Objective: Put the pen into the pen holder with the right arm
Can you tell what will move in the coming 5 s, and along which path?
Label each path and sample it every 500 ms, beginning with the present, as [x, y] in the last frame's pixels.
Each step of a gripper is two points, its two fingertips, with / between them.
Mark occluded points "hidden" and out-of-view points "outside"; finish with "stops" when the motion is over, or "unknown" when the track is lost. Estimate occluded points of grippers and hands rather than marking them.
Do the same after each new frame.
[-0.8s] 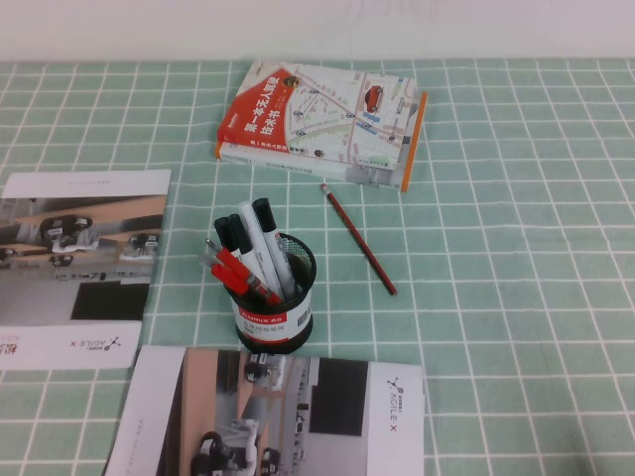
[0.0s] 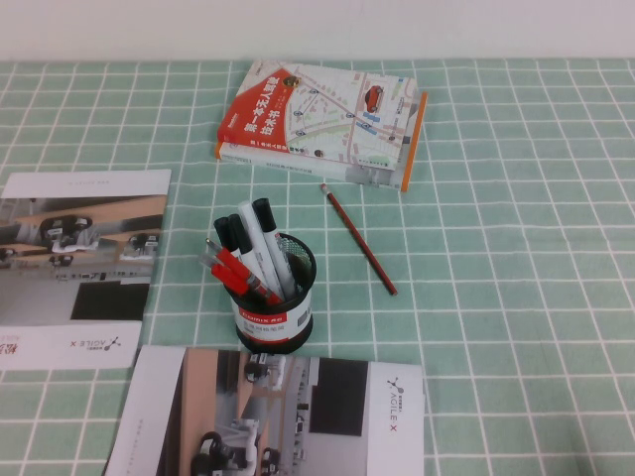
red pencil: [359, 239] [359, 239] [359, 239] [359, 239] [359, 239] [359, 239] [359, 239] [359, 239] [359, 239] [365, 232] [378, 216]
robot's right gripper: outside outside outside outside [609, 254]/[609, 254] [466, 240]/[466, 240] [388, 247]/[388, 247] [346, 255]/[365, 244] [360, 249]/[379, 239] [363, 250]/[366, 249] [386, 197]/[389, 196]

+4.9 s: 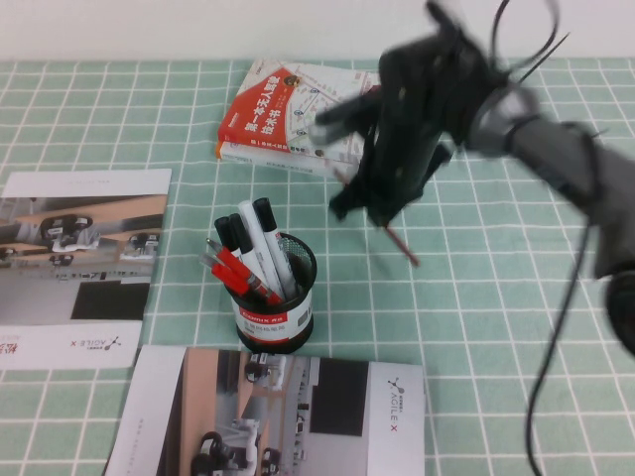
red pencil: [376, 217] [387, 210] [323, 166] [275, 198] [256, 224] [239, 243] [222, 262] stops
robot's right gripper: [376, 220]/[379, 218] [417, 213]/[420, 212] [330, 201]/[333, 199] [274, 216]/[277, 214] [266, 241]/[275, 234] [272, 247]/[295, 229] [388, 285]/[388, 285] [503, 421]/[503, 421] outside outside outside

